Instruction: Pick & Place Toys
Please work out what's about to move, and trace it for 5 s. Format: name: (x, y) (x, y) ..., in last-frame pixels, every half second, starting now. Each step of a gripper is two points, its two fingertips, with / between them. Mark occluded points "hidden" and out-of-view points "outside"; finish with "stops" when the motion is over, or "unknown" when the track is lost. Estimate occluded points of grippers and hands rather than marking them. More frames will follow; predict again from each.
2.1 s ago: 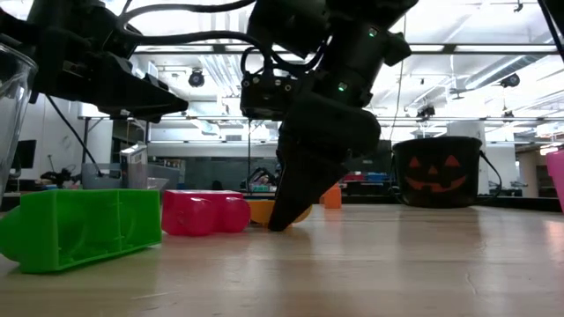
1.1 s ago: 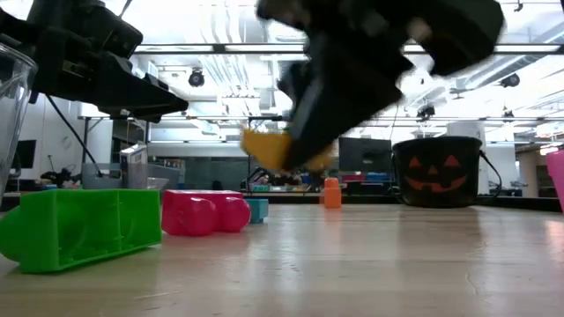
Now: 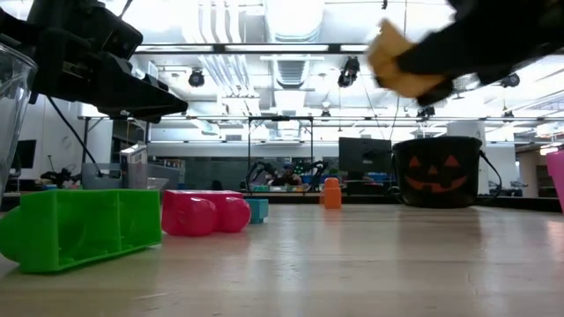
yellow toy block: (405, 63) (497, 76) hidden hidden hidden hidden hidden hidden hidden hidden hidden
robot's left gripper: (186, 106)/(174, 102) (187, 106)/(174, 101) (187, 106)/(174, 101) (187, 106)/(174, 101) (187, 105)/(174, 100) (188, 103)/(175, 98) (189, 96)/(177, 90) (190, 96)/(178, 88) (258, 115)/(257, 111) (305, 152)/(310, 164) (318, 148)/(323, 153)
robot's right gripper: (397, 66)/(383, 78) (531, 67)/(510, 85) outside outside outside outside outside/(434, 21) outside/(344, 16) (412, 25)/(388, 54) (416, 39)/(391, 64) (414, 38)/(390, 65)

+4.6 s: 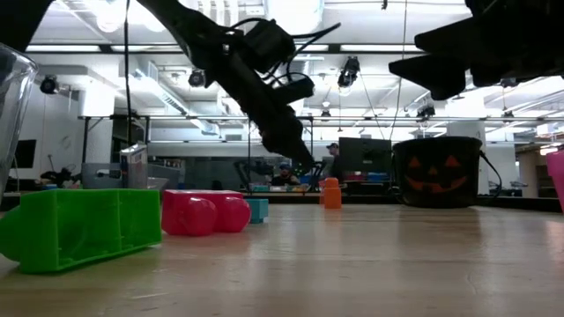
robot's left gripper: (306, 149)/(312, 162) (321, 154)/(326, 159) (330, 171)/(334, 176) (321, 181)/(321, 186) (324, 180)/(322, 185) (327, 176)/(327, 180) (331, 174)/(331, 178) (328, 176)/(328, 180) (321, 178)/(321, 178) (321, 134)/(321, 134) (281, 74)/(281, 74)
robot's right gripper: (415, 43)/(391, 68) (414, 38)/(390, 65) (415, 40)/(390, 66) (415, 44)/(391, 69) (415, 45)/(391, 70) (416, 49)/(391, 72) (415, 50)/(391, 73) (415, 49)/(391, 72) (415, 49)/(391, 72) (415, 56)/(391, 77) (399, 60)/(386, 81)

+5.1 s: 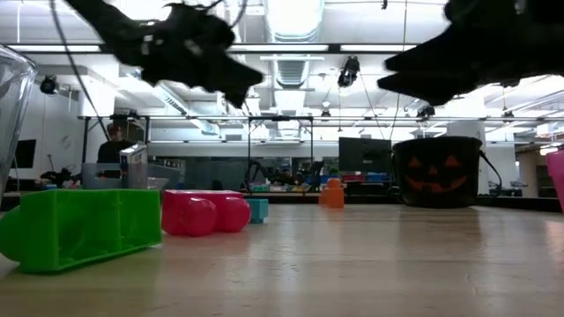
orange toy block: (332, 195) (332, 195) (332, 195) (332, 195) (332, 195) (326, 195) (321, 172) (326, 112) (332, 52) (335, 16) hidden
robot's left gripper: (263, 77)/(263, 77) (210, 80)/(203, 75) (205, 101)/(182, 84) (204, 104)/(180, 88) (204, 105)/(181, 88) (204, 105)/(181, 88) stops
robot's right gripper: (384, 66)/(378, 84) (312, 108)/(329, 115) (295, 154)/(316, 158) (312, 179)/(333, 178) (315, 196)/(336, 194) (323, 205)/(332, 204) (323, 204)/(328, 202) (273, 168)/(275, 168) (262, 105)/(261, 110) (412, 8)/(399, 27) outside

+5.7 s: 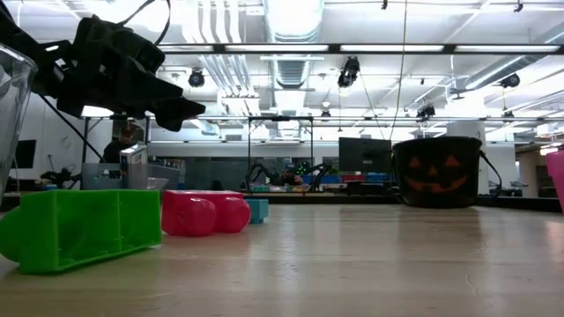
red toy block: (205, 212) (205, 212) (205, 212) (205, 212) (205, 212) (206, 213) (206, 213) (202, 210) (206, 201) (212, 183) (254, 129)
robot's left gripper: (204, 108)/(181, 93) (204, 108)/(182, 93) (203, 112)/(182, 94) (201, 114)/(170, 84) (208, 95)/(194, 48) (223, 168)/(210, 135) (219, 204)/(213, 201) (214, 200)/(212, 209) (212, 204)/(211, 206) (208, 187)/(206, 188) (257, 120)/(255, 118)
robot's right gripper: outside outside outside/(551, 47) (454, 73)/(458, 76) (444, 110)/(452, 106) (438, 92)/(447, 91) (438, 92)/(447, 92) (437, 92)/(446, 92) (437, 92)/(446, 92) (437, 97)/(446, 96) (437, 98)/(447, 98)

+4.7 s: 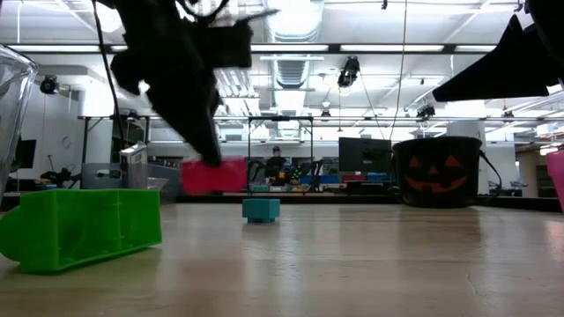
red toy block: (214, 175) (263, 117) (280, 79) (282, 45) (281, 37) (281, 20) (281, 15) (281, 15) (280, 15) (281, 16) (283, 21)
robot's left gripper: (219, 163)/(218, 163) (269, 110)/(267, 108) (277, 77)/(275, 76) (277, 40)/(274, 37) (276, 30)/(273, 26) (277, 16)/(273, 12) (276, 5)/(272, 0) (276, 4)/outside (277, 4)/outside (276, 4)/outside (278, 30)/(255, 11)
robot's right gripper: (437, 99)/(446, 97) (435, 93)/(445, 94) (390, 47)/(415, 55) (334, 5)/(354, 18) outside outside outside/(295, 11) outside/(291, 16) outside/(288, 12) outside outside

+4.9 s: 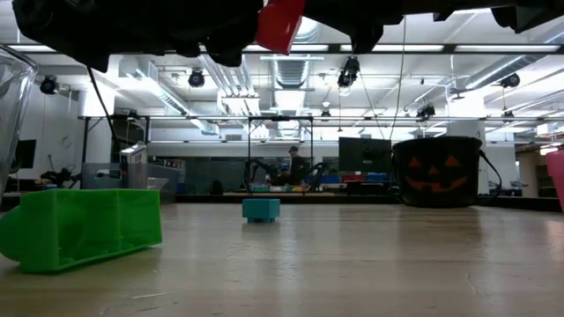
red toy block: (281, 17) (289, 41) (386, 53) (523, 32) hidden hidden hidden hidden hidden hidden hidden
robot's left gripper: (279, 17)/(262, 1) (250, 47)/(218, 33) (233, 62)/(204, 51) (235, 60)/(207, 48) (235, 62)/(207, 51) (235, 62)/(208, 51) (236, 60)/(209, 49) (236, 59)/(210, 46) (246, 89)/(224, 73) (281, 178)/(261, 188) (272, 203)/(258, 218)
robot's right gripper: outside (288, 3)/(288, 22) (365, 17)/(354, 40) outside/(537, 30) outside outside outside/(468, 15) outside outside outside/(351, 2) outside/(351, 5)

